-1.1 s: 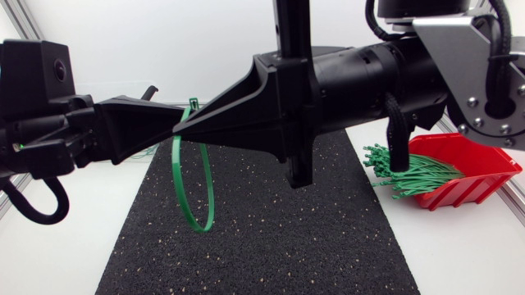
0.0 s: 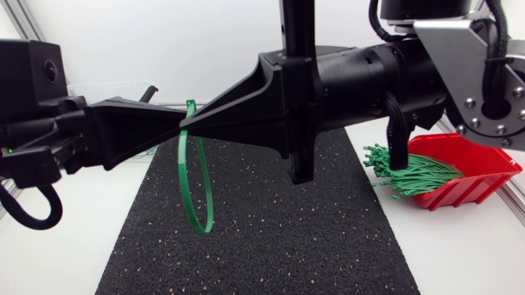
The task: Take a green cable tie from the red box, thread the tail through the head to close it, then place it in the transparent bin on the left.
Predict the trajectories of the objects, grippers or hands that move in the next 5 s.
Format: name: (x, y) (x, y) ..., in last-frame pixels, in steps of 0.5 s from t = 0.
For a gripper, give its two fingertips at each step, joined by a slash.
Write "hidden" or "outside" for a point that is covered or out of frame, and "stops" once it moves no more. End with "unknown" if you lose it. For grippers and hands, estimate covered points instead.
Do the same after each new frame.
green cable tie: (195, 169) (197, 176) (197, 178) (196, 160) (202, 171) (205, 178) (207, 181) (210, 177) (208, 174) (195, 164) (155, 127)
left gripper: (194, 117)/(193, 112) (195, 125)/(193, 120) (194, 131)/(193, 126) (190, 125)/(189, 120) (198, 135)/(196, 129) (202, 141)/(201, 135) (205, 144)/(203, 138) (206, 145)/(205, 139) (204, 141)/(203, 136) (190, 133)/(189, 127) (143, 110)/(141, 105)
right gripper: (180, 123)/(180, 128) (183, 118)/(184, 123) (184, 114)/(186, 124) (179, 101)/(188, 132) (199, 93)/(208, 124) (195, 101)/(204, 125) (191, 111)/(198, 128) (193, 121)/(197, 129) (195, 123)/(197, 129) (205, 125)/(211, 135) (246, 137)/(272, 155)

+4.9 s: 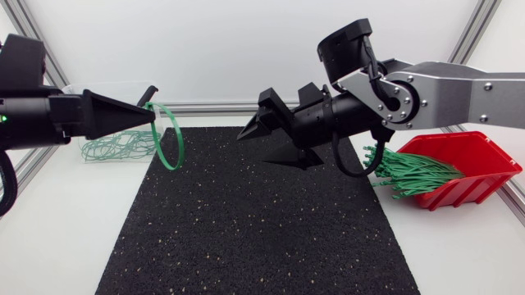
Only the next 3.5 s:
green cable tie: (167, 136) (113, 91) (86, 64) (109, 120) (121, 137) (123, 141) stops
left gripper: (155, 117)/(153, 113) (97, 78)/(94, 73) (69, 50)/(62, 49) (92, 97)/(63, 104) (88, 93)/(50, 94) (74, 105)/(33, 105) (83, 149)/(37, 152) (88, 169)/(42, 170)
right gripper: (237, 138)/(262, 160) (277, 132)/(309, 137) (302, 126)/(342, 127) (347, 120)/(393, 119) (413, 122)/(462, 117) (440, 131)/(491, 128) (434, 154)/(482, 152) (418, 173)/(461, 171)

